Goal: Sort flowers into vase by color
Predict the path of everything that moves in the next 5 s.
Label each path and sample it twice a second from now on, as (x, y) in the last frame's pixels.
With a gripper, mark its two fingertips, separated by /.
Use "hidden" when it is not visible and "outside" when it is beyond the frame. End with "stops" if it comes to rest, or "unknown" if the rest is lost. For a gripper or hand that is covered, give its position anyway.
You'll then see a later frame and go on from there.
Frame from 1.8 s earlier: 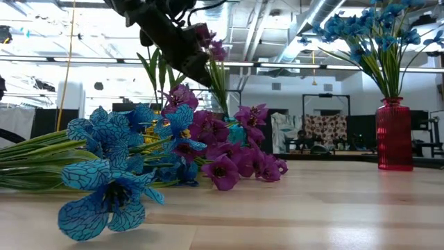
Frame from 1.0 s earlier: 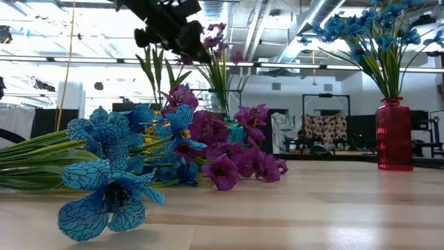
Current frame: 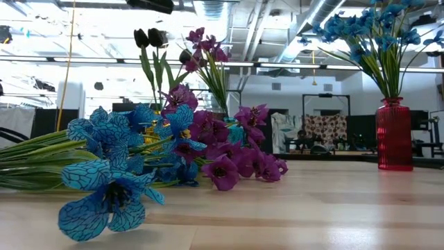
purple flower bunch: (205, 142) (205, 142) (205, 142) (205, 142) (206, 141) (214, 131) (229, 66) (236, 25) (236, 6) (230, 3) (234, 21)
robot's left gripper: (172, 13)/(174, 8) (170, 12)/(162, 2) (181, 80)/(168, 77) (172, 141)/(152, 145) (172, 156)/(161, 160) (165, 152)/(164, 152) (182, 100)/(182, 100) (232, 41)/(232, 41) (233, 12)/(233, 12) (229, 7)/(229, 7) (234, 34)/(234, 34)
robot's right gripper: outside outside outside outside outside/(239, 2) outside outside outside outside outside outside

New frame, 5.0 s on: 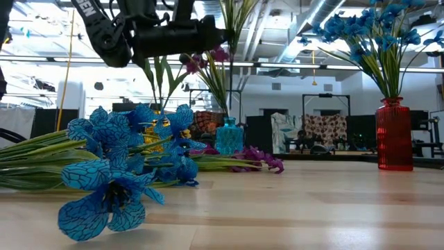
purple flower bunch: (234, 21) (235, 26) (236, 33) (238, 46) (238, 58) (237, 67) stops
robot's left gripper: (234, 34)/(234, 34) (234, 39)/(234, 39) (234, 45)/(234, 45) (234, 61)/(235, 61) (234, 66)/(234, 66) (228, 69)/(233, 68) (230, 69)/(238, 68) (221, 75)/(232, 76) (210, 88)/(219, 87) (181, 123)/(187, 112) (164, 138)/(175, 124)

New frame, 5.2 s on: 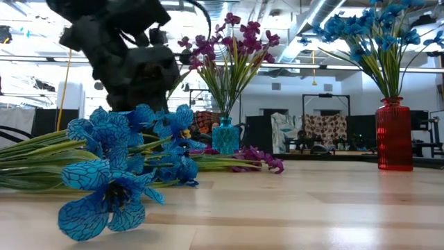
purple flower bunch: (216, 162) (212, 161) (208, 161) (206, 159) (207, 139) (198, 74) (192, 27) (202, 4) (222, 11) (224, 22) (224, 24)
robot's left gripper: (163, 153)/(174, 142) (172, 172)/(184, 167) (170, 169)/(180, 169) (173, 169)/(174, 169) (178, 148)/(178, 148) (180, 80)/(181, 80) (190, 19)/(190, 18) outside (228, 11)/(228, 11) (225, 24)/(226, 24) (226, 30)/(226, 30)

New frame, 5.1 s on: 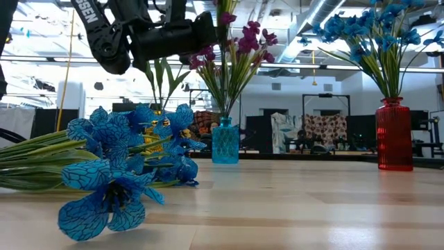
purple flower bunch: (213, 74) (213, 74) (212, 78) (212, 79) (211, 79) (207, 77) (201, 75) (197, 73) (195, 71) stops
purple flower bunch: (235, 69) (235, 69) (235, 70) (236, 71) (237, 71) (232, 71) (227, 71) (224, 70) stops
purple flower bunch: (224, 24) (225, 34) (235, 51) (239, 68) (241, 68) (238, 68) (233, 68) (229, 68) stops
blue glass vase: (225, 142) (225, 142) (227, 142) (226, 142) (228, 142) (221, 142) (213, 142) (208, 142) stops
robot's left gripper: (226, 31)/(226, 31) (227, 38)/(227, 38) (231, 52)/(232, 52) (235, 77)/(236, 77) (232, 80)/(239, 78) (234, 80)/(245, 77) (220, 78)/(229, 76) (220, 69)/(230, 65) (215, 46)/(223, 39) (220, 52)/(222, 44) (214, 60)/(209, 54)

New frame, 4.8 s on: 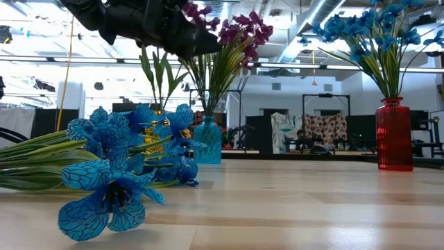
purple flower bunch: (196, 68) (194, 71) (191, 73) (190, 74) stops
robot's left gripper: (222, 49)/(218, 41) (200, 77)/(195, 71) (201, 69)/(195, 62) (206, 45)/(197, 26) (210, 22)/(195, 7) (205, 58)/(196, 53) (205, 62)/(197, 59) (204, 65)/(196, 62) (202, 67)/(194, 65) (202, 68)/(192, 65) (200, 67)/(189, 65)
robot's right gripper: outside outside outside outside outside (251, 5)/(253, 11) (229, 37)/(234, 41) (230, 50)/(239, 57) (244, 64)/(256, 68) (227, 103)/(238, 105) (207, 114)/(219, 121)

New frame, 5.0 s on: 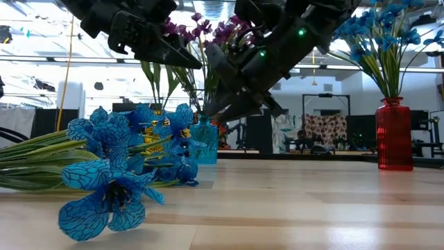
robot's right gripper: (207, 114)/(219, 121) (203, 111)/(218, 120) (198, 110)/(213, 112) (205, 113)/(220, 114) (203, 112)/(218, 113) (201, 114)/(215, 116) (200, 117)/(214, 118) (199, 118)/(212, 120) (201, 118)/(210, 120) (202, 119)/(209, 120) (197, 118)/(209, 121)

